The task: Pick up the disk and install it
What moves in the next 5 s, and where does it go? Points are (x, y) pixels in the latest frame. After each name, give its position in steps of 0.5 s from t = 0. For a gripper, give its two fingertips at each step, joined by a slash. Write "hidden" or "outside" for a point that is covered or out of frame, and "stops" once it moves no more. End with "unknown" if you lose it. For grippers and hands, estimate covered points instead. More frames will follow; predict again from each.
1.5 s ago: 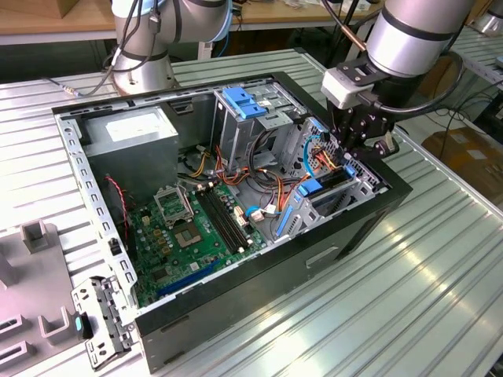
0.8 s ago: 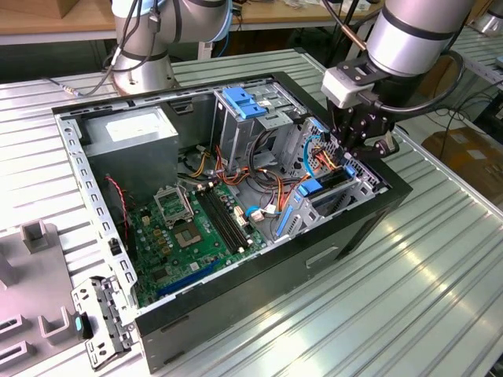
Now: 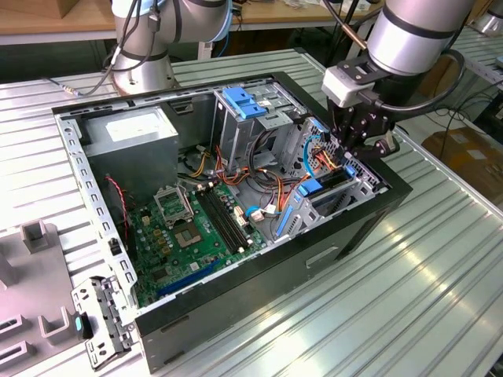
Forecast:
gripper: (341, 159)/(341, 160) (340, 159)/(340, 160) (338, 158)/(338, 158) (335, 154)/(335, 154) (331, 140)/(332, 140) (328, 133)/(328, 133) (327, 131)/(327, 131) (321, 127)/(322, 129) (324, 133)/(330, 138) (323, 130)/(330, 135) (324, 128)/(331, 133)

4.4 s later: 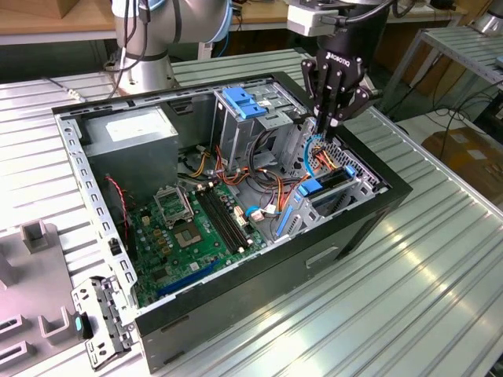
blue SATA data cable: (311, 151) (311, 151) (311, 151) (311, 152) (311, 154) (311, 156) (311, 158) (311, 161) stops
gripper: (322, 132)/(329, 137) (324, 128)/(331, 133) (324, 132)/(331, 137) (323, 138)/(330, 142) (324, 141)/(326, 143) (327, 148)/(330, 150) (326, 154)/(329, 155) (323, 158)/(326, 160) (329, 166)/(331, 168) stops

